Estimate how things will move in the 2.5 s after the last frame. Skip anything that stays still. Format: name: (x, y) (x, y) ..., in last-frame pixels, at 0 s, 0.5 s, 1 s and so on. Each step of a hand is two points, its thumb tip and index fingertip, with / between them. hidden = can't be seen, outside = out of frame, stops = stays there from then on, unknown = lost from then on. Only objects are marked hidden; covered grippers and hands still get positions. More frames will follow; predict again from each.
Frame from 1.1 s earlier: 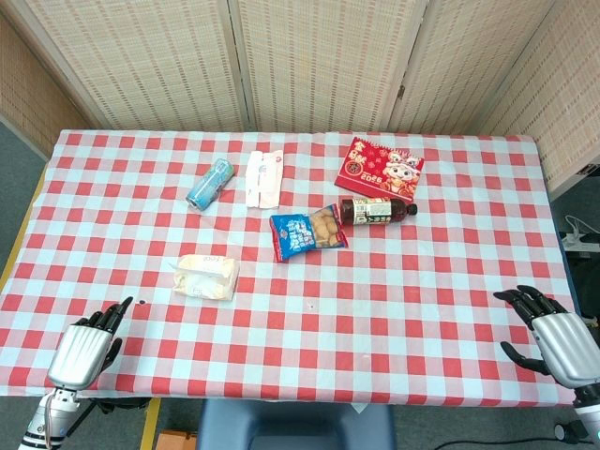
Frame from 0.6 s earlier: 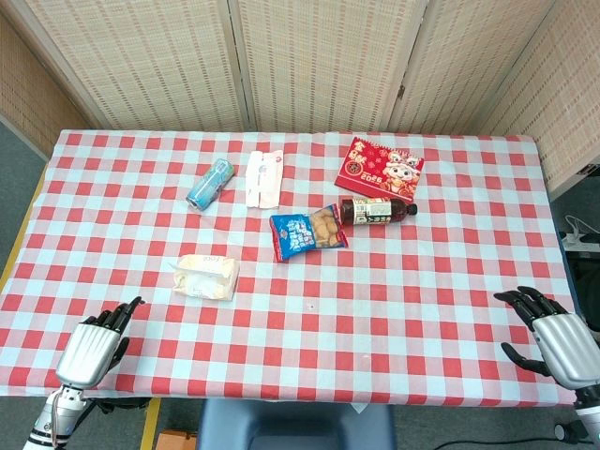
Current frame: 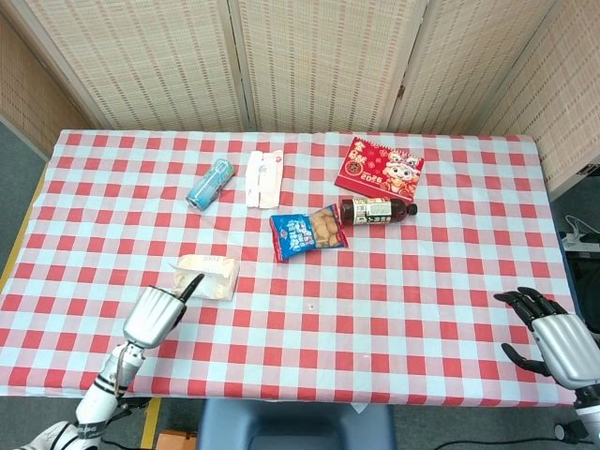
white tissue sheet: (199, 271) (199, 271) (199, 271) (198, 269) (184, 266) (107, 267)
left hand: (185, 307)/(202, 275) (206, 291)/(223, 259) (202, 275)/(215, 248) (194, 268)/(201, 255) (174, 256)/(179, 245) (95, 263)/(99, 253)

